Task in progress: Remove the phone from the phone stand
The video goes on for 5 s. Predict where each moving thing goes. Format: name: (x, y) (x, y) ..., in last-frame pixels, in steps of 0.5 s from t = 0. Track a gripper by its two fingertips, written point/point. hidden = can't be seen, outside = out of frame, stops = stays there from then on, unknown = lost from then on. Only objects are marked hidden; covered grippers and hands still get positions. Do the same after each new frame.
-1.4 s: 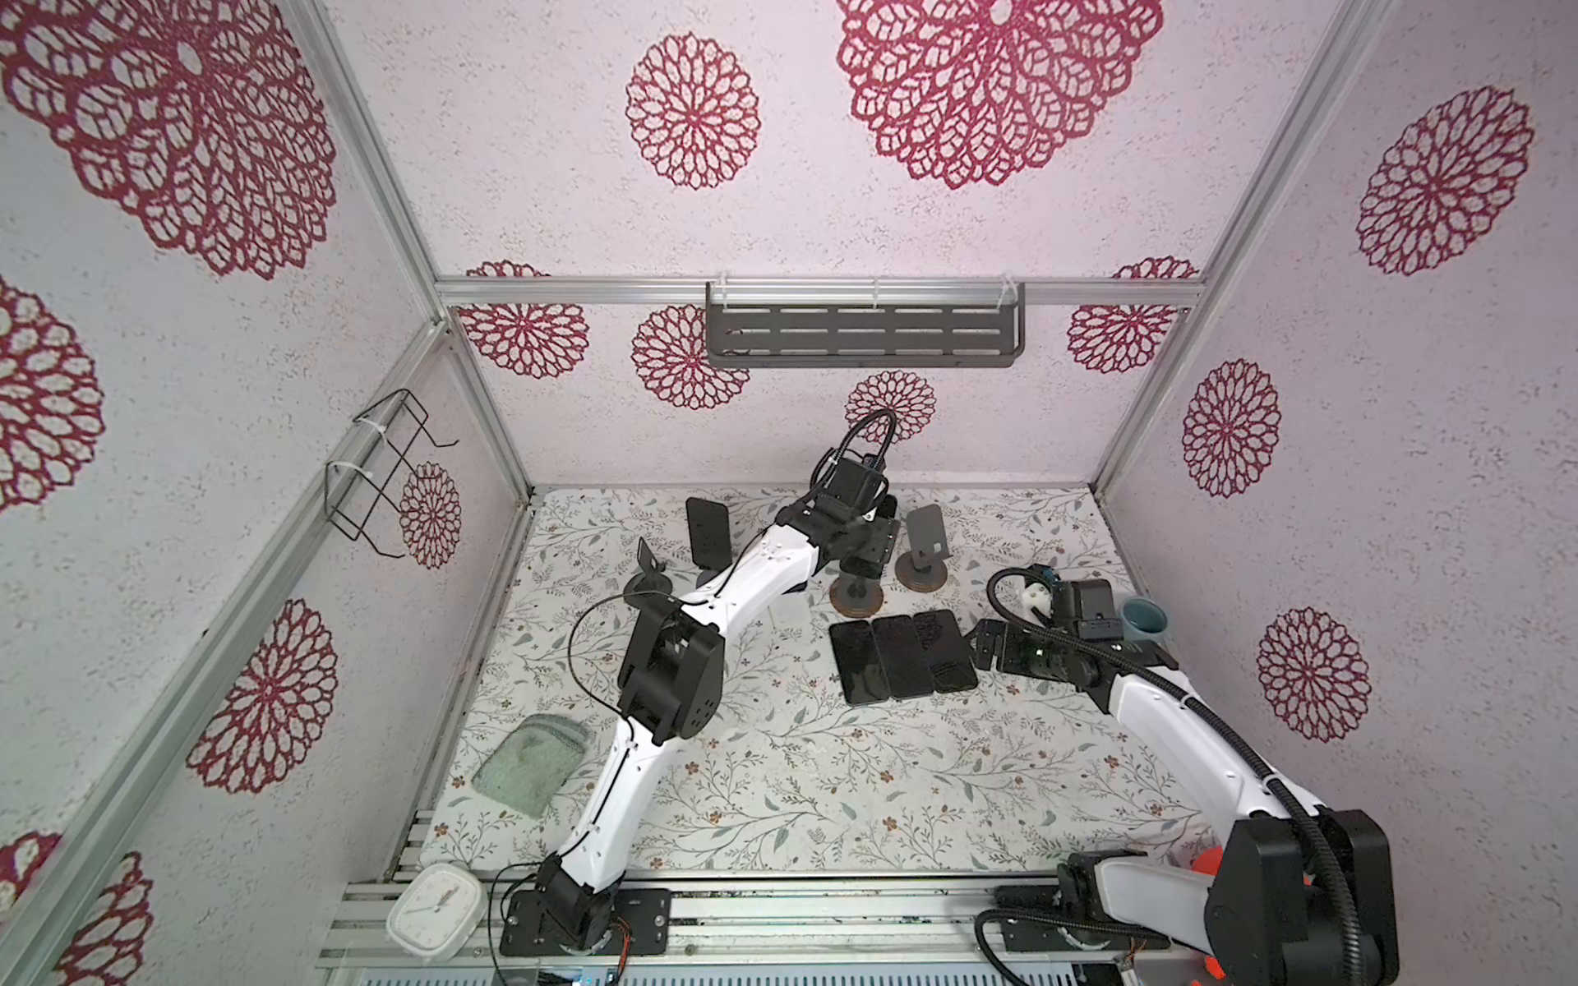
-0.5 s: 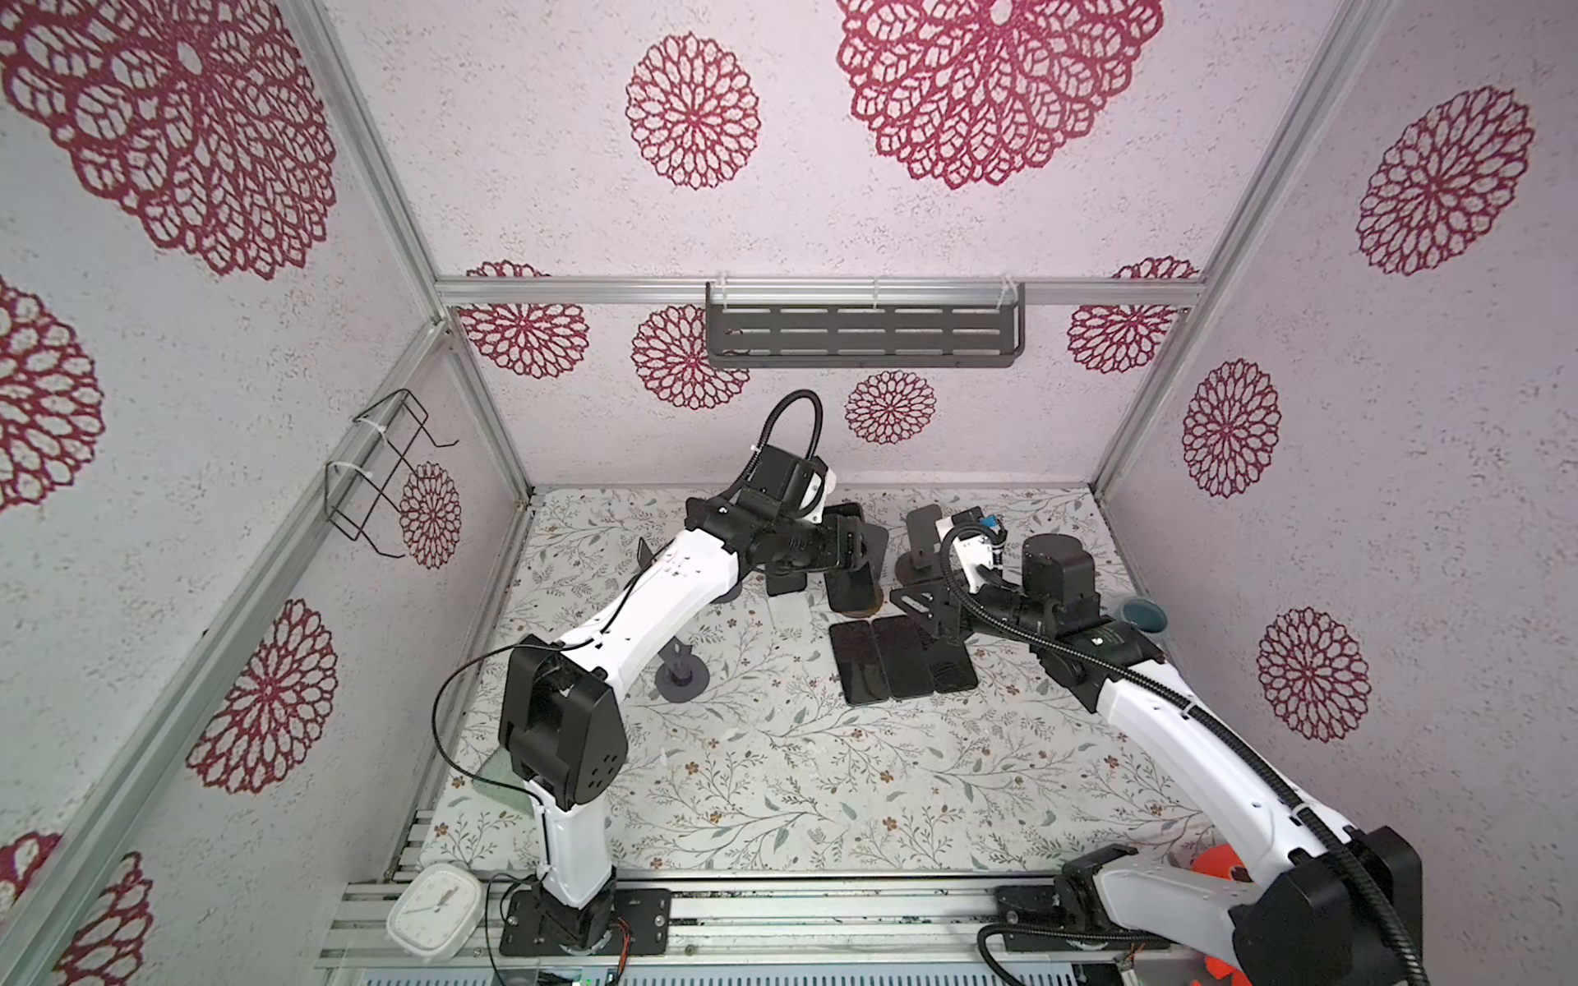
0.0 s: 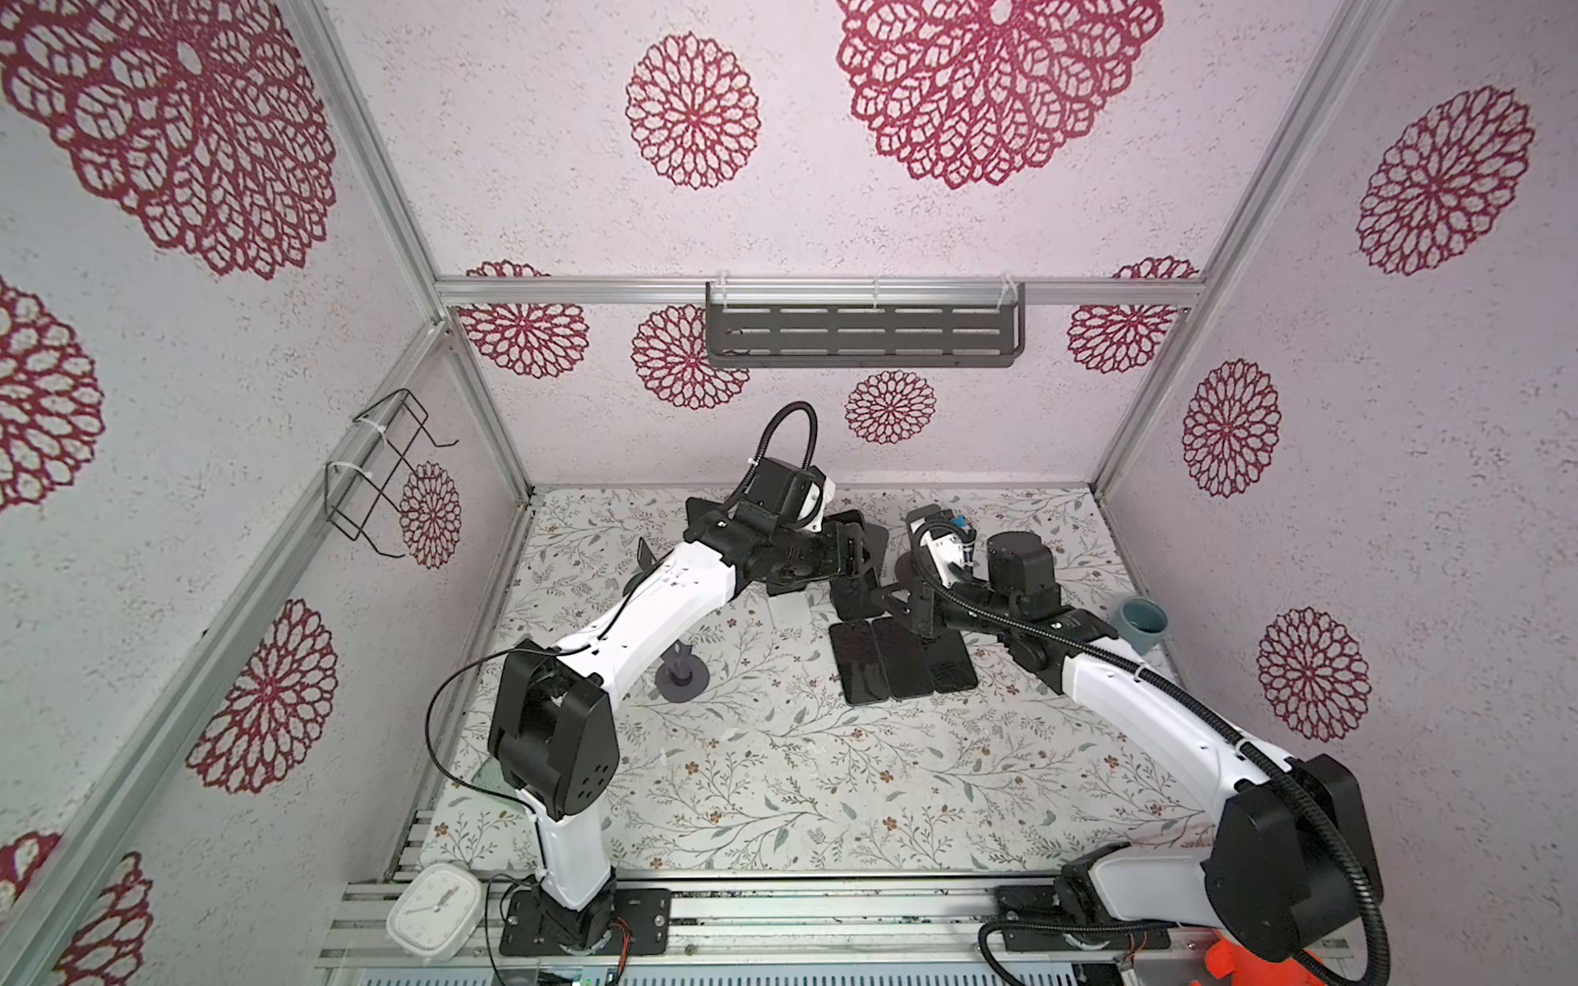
black smartphone: (851, 567) (853, 567) (855, 567) (841, 555) (828, 537) (833, 547) (802, 597) (791, 652) (806, 670) (813, 665) (817, 661)
robot's left gripper: (837, 566)/(877, 557) (835, 567)/(874, 557) (811, 567)/(859, 559) (803, 546)/(832, 542) (823, 539)/(829, 539) (824, 547)/(828, 547) (797, 594)/(802, 593) (786, 649)/(791, 647) (807, 667)/(812, 664) stops
robot's right gripper: (871, 596)/(880, 593) (868, 592)/(871, 591) (875, 597)/(878, 596) (871, 581)/(872, 581) (858, 567)/(859, 567) (853, 570)/(858, 569) (901, 564)/(925, 564) (920, 617)/(953, 620) (936, 619)/(970, 620) (948, 622)/(984, 624) (951, 623)/(987, 625)

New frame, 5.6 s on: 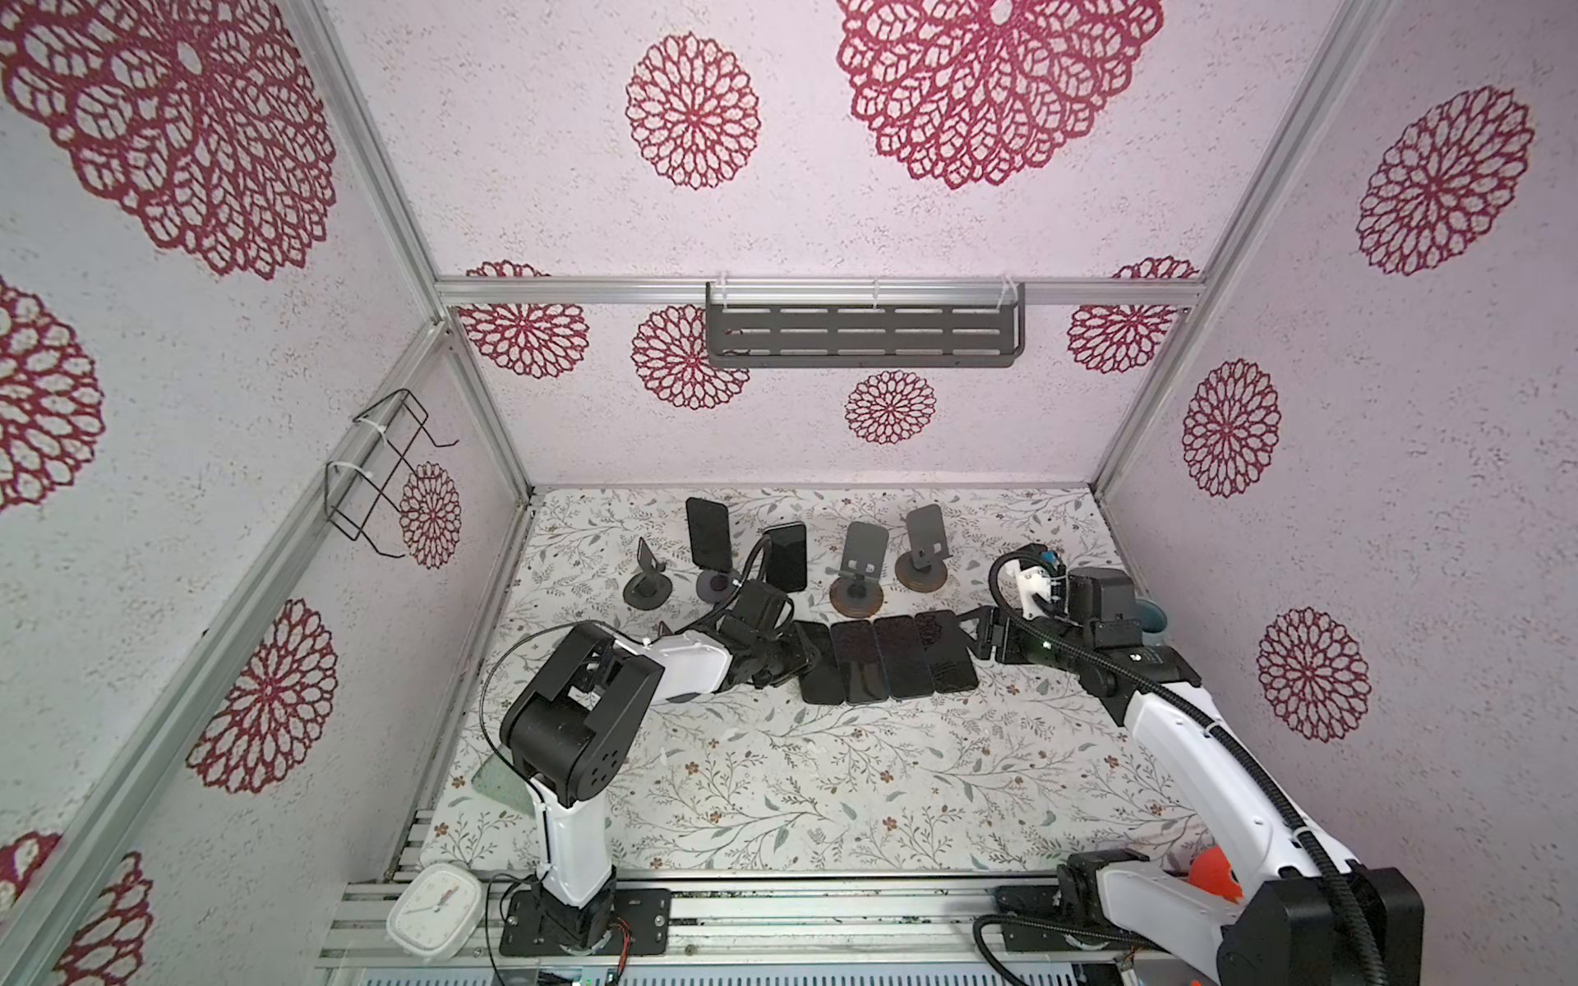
black smartphone with light edges: (784, 557) (784, 557) (784, 557) (784, 557) (784, 557) hidden hidden hidden hidden (797, 564) (802, 586)
robot's left gripper: (805, 665)/(821, 657) (791, 663)/(837, 643) (778, 669)/(831, 653) (751, 622)/(811, 612) (748, 563)/(810, 554) (761, 551)/(820, 549) (756, 558)/(813, 555) (762, 551)/(806, 549) (759, 548)/(803, 547) (774, 555)/(820, 551) (789, 588)/(826, 578)
robot's right gripper: (952, 623)/(988, 624) (951, 623)/(987, 625) (951, 623)/(986, 626) (953, 623)/(989, 626) (953, 633)/(989, 639) (955, 630)/(990, 636) (955, 634)/(990, 640) (955, 634)/(991, 639) (954, 634)/(990, 637) (872, 622)/(901, 611) (828, 609)/(848, 597)

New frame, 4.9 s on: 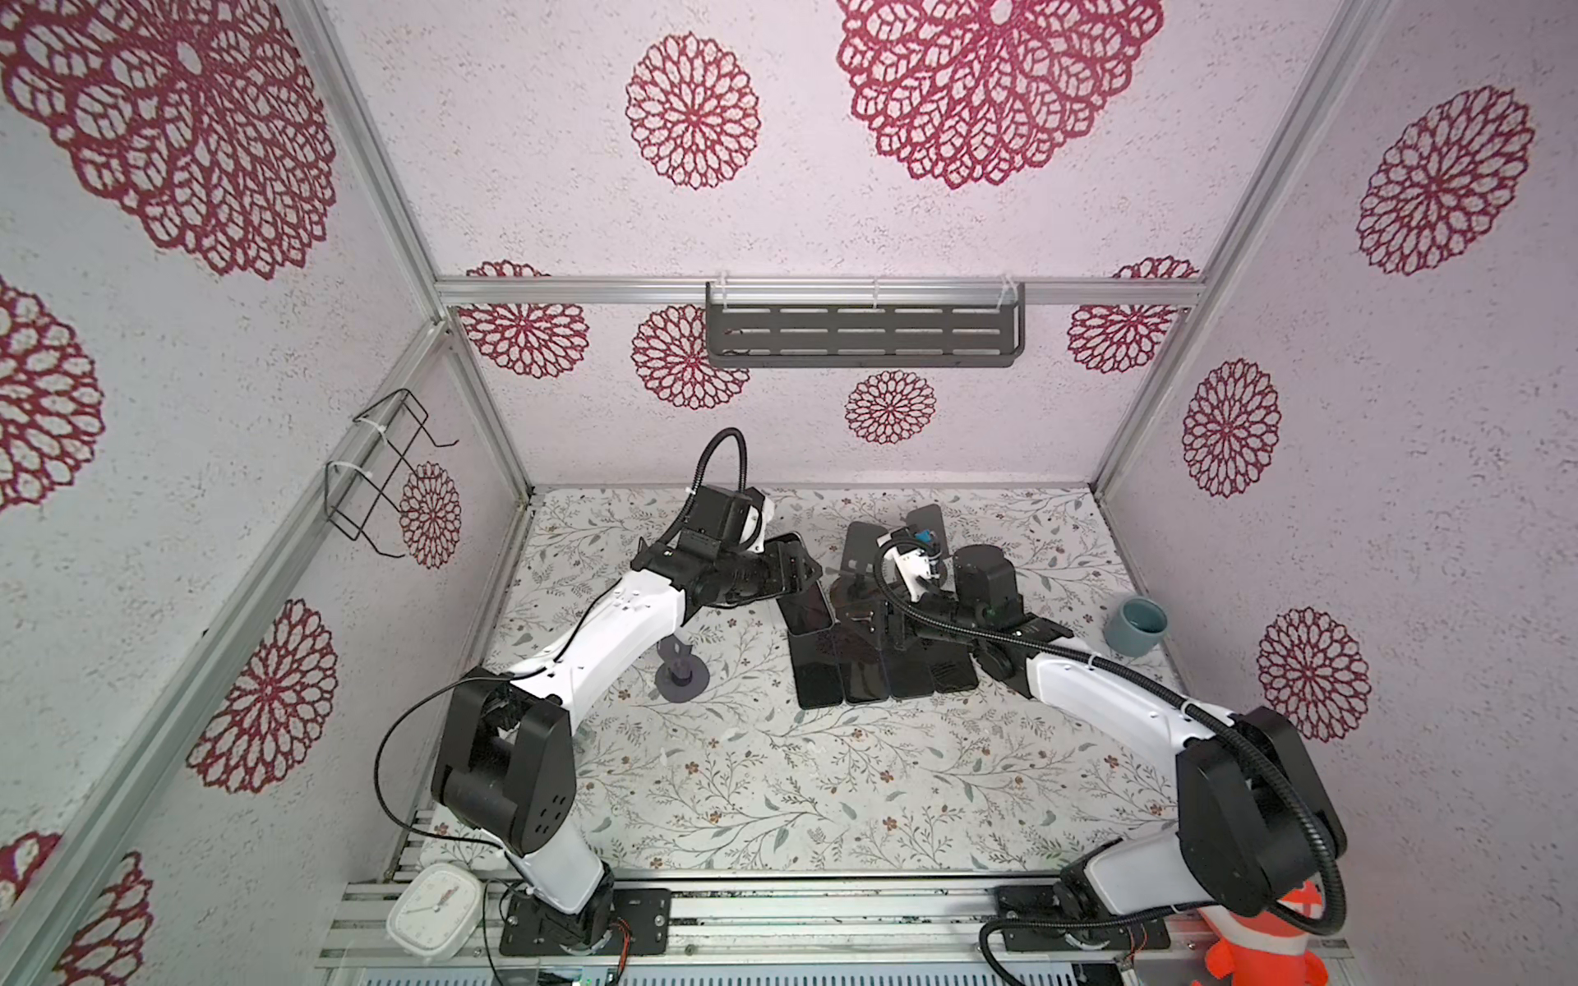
black smartphone with light edges: (799, 584) (811, 591) (838, 584) (842, 562) (830, 563) (823, 567) (810, 592) (777, 640) (761, 670) (769, 671) (774, 668)
robot's left gripper: (782, 581)/(820, 572) (795, 589)/(829, 578) (796, 591)/(826, 576) (814, 571)/(830, 561) (818, 567)/(823, 562) (818, 566)/(819, 566) (800, 586)/(803, 584) (755, 650)/(759, 649) (752, 673)/(757, 672) (763, 665)/(767, 664) (765, 664)/(770, 662)
robot's right gripper: (836, 614)/(859, 599) (824, 606)/(828, 603) (853, 599)/(856, 599) (860, 578)/(862, 579) (846, 580)/(847, 581) (835, 574)/(840, 578) (864, 562)/(880, 567) (913, 580)/(942, 583) (921, 588)/(952, 592) stops

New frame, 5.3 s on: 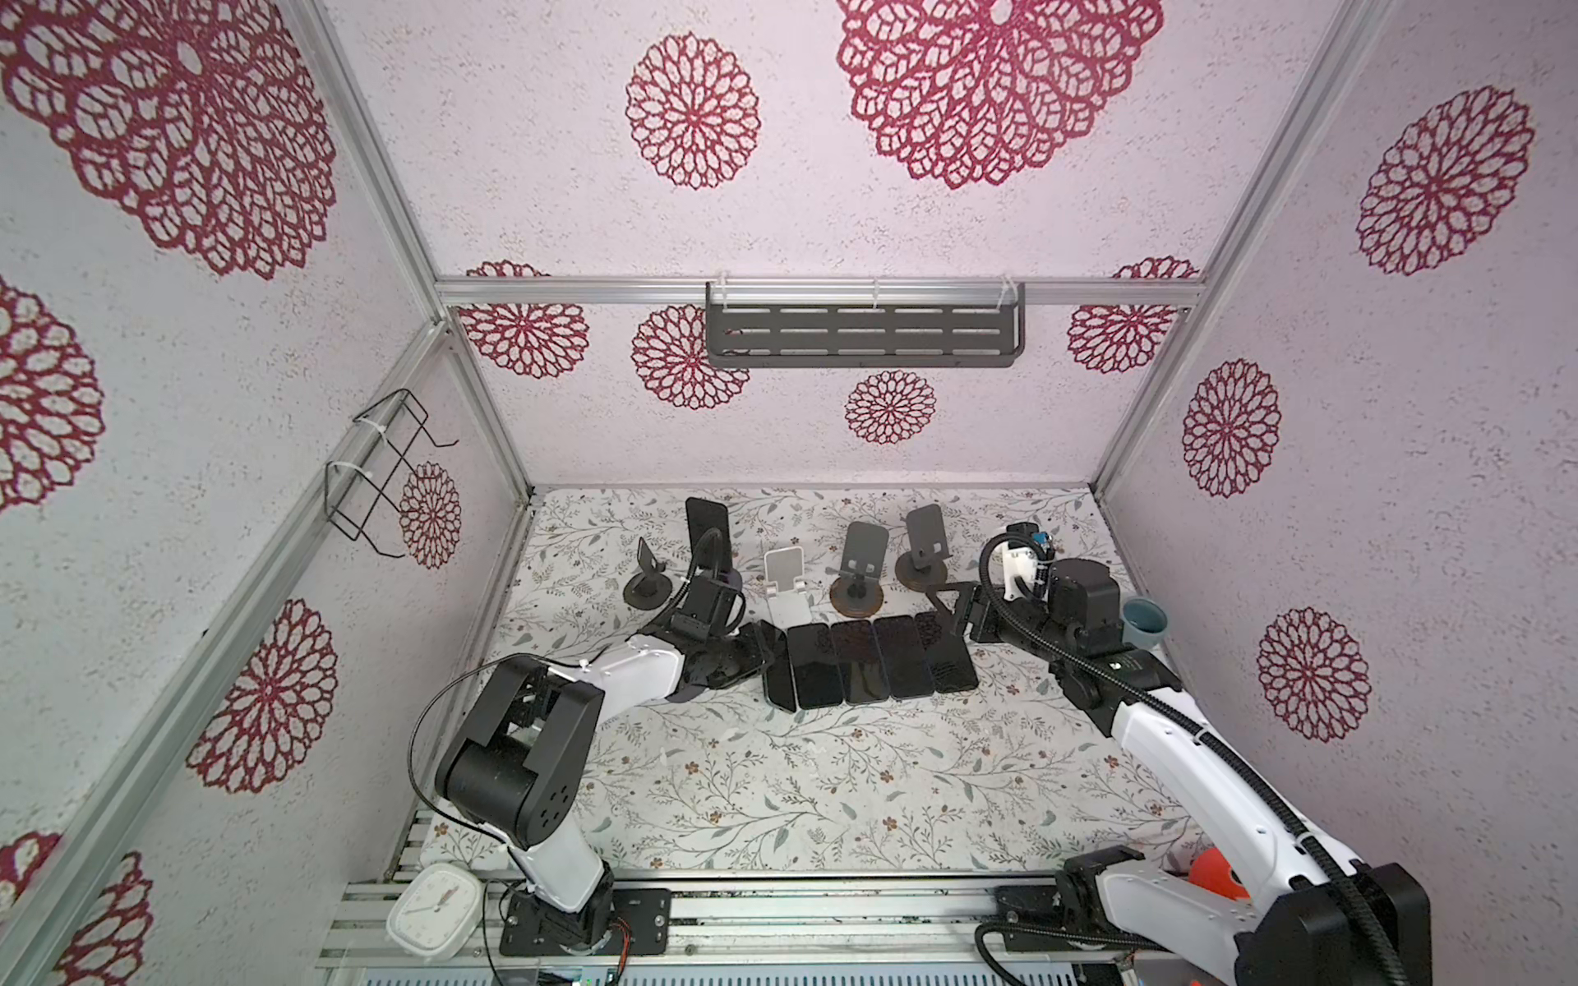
black smartphone: (710, 535) (710, 535) (710, 535) hidden hidden (710, 535) (710, 535) (709, 535) (703, 532) (720, 542) (750, 574)
robot's left gripper: (767, 662)/(771, 660) (750, 677)/(766, 669) (745, 674)/(774, 661) (739, 633)/(776, 622) (681, 531)/(743, 533) (671, 523)/(725, 534) (687, 510)/(736, 523) (692, 506)/(731, 515) (680, 504)/(721, 510) (689, 512)/(729, 505) (735, 572)/(766, 559)
robot's right gripper: (929, 590)/(962, 592) (929, 591)/(963, 593) (929, 592)/(963, 593) (929, 593)/(963, 595) (932, 597)/(967, 600) (945, 599)/(981, 602) (948, 600)/(985, 603) (950, 602)/(987, 605) (942, 606)/(980, 606) (859, 586)/(887, 576) (794, 603)/(813, 593)

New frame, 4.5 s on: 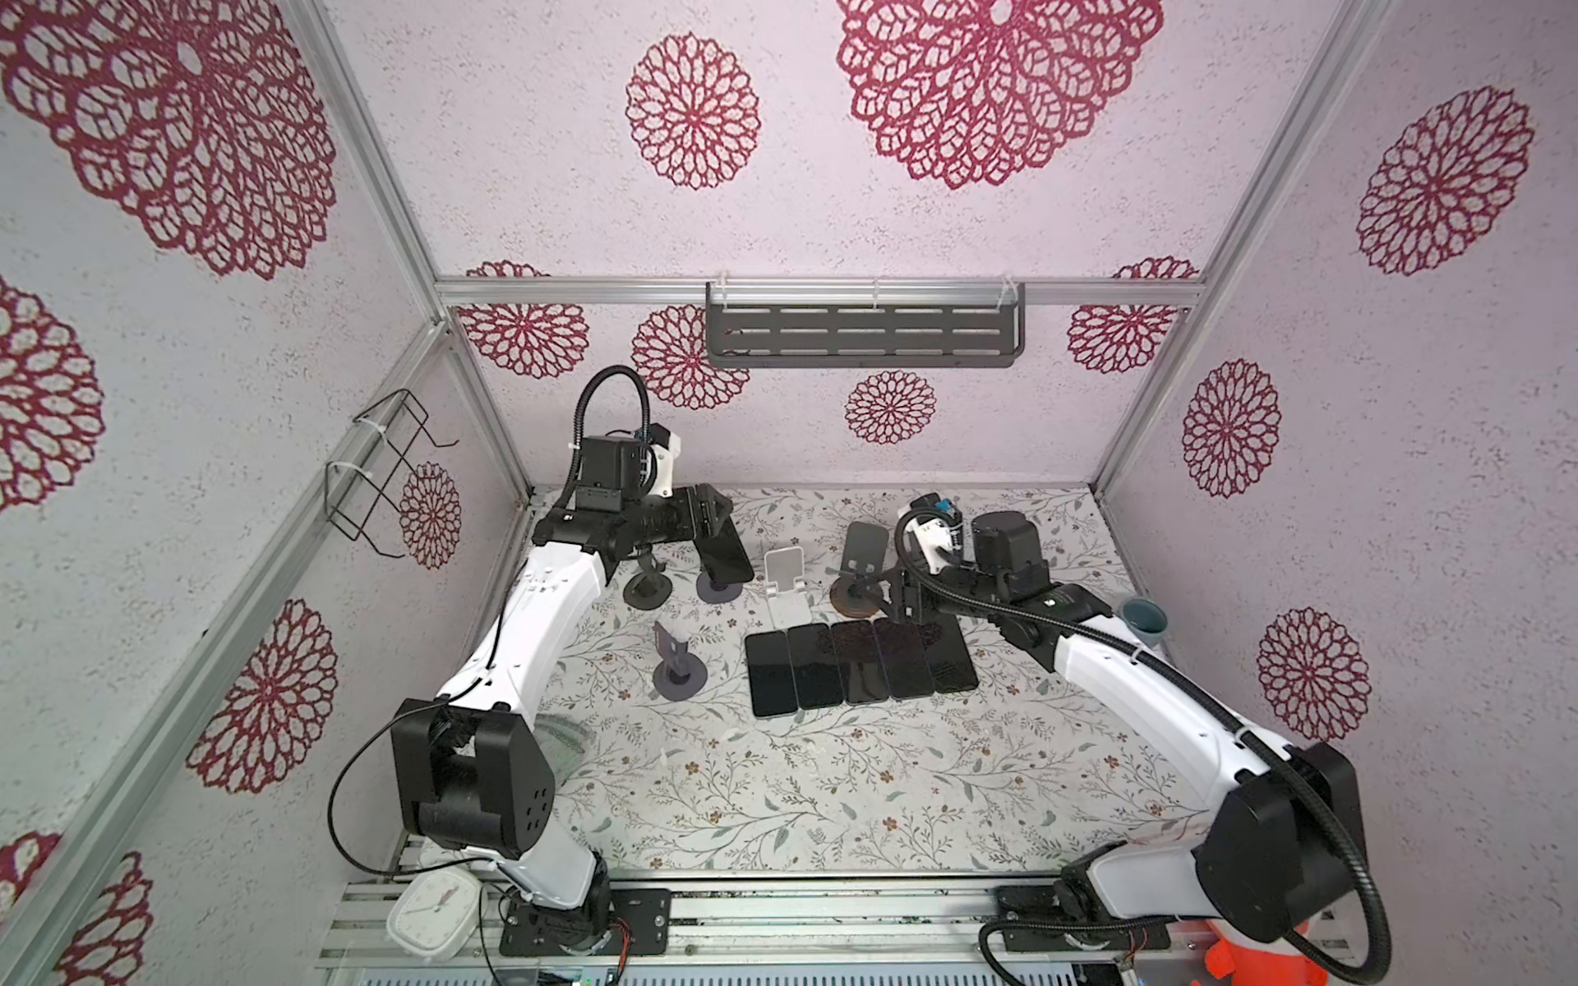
black smartphone: (720, 542) (750, 574) (767, 590) (769, 592) (818, 592) (948, 615) (994, 634) (1000, 638) (993, 635) stops
robot's left gripper: (689, 512)/(729, 505) (735, 572)/(766, 559) (745, 570)/(774, 555) (748, 570)/(778, 555) (742, 554)/(781, 539) (717, 568)/(764, 556) (719, 584)/(768, 577) stops
robot's right gripper: (859, 586)/(886, 576) (794, 603)/(813, 593) (782, 607)/(794, 601) (782, 604)/(785, 602) (823, 603)/(827, 602) (973, 620)/(976, 620) (1017, 641)/(1020, 641) (1016, 645)/(1020, 646) (1006, 640)/(1009, 641) stops

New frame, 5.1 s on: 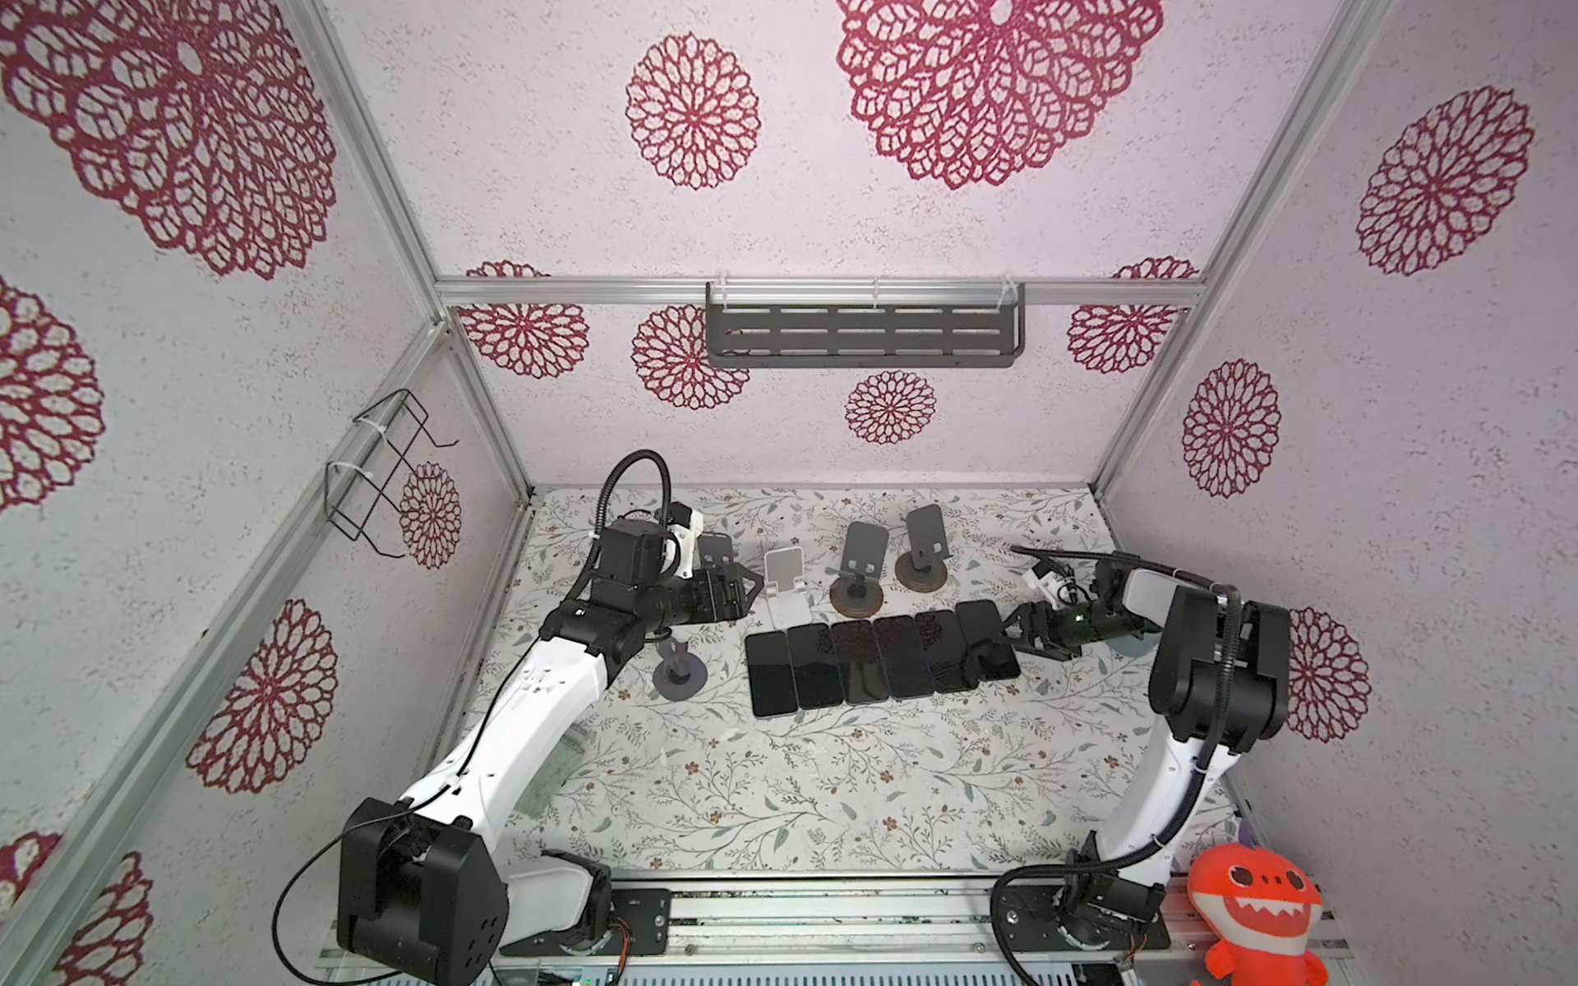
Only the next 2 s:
robot's left gripper: (711, 588)/(762, 583) (603, 562)/(672, 549) (529, 627)/(595, 603) stops
robot's right gripper: (994, 636)/(1016, 647) (1028, 625)/(1083, 635) (1032, 642)/(1097, 654) (1029, 619)/(1094, 631) (1025, 625)/(1089, 636)

